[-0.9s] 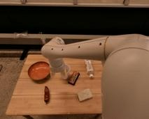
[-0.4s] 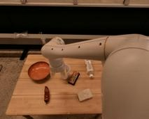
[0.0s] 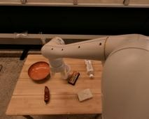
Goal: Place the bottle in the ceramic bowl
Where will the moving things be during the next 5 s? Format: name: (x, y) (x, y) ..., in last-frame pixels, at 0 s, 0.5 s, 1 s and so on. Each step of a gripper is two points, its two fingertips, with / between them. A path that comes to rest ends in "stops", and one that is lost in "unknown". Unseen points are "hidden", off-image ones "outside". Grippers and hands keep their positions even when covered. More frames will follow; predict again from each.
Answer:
clear plastic bottle: (89, 68) (89, 68) (89, 68) (89, 68) (89, 68) (89, 68) (89, 68) (89, 68) (87, 66) (81, 60) (70, 56)
robot's right gripper: (52, 78)/(66, 76) (52, 78)/(66, 76) (52, 78)/(66, 76) (52, 78)/(66, 76) (58, 73)/(72, 72) (74, 65)/(86, 65) (84, 64)/(95, 64) (84, 68)/(94, 68) (85, 67)/(89, 67) (82, 61)/(83, 61) (68, 57)/(69, 56)

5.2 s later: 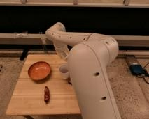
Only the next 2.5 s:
clear plastic bottle: (65, 55) (56, 60) (45, 62) (41, 66) (39, 67) (39, 68)
robot's right gripper: (63, 56)/(64, 56) (53, 61)/(54, 60) (46, 63)/(46, 63) (40, 70)/(44, 65) (35, 74)/(44, 63) (33, 72)/(43, 62)

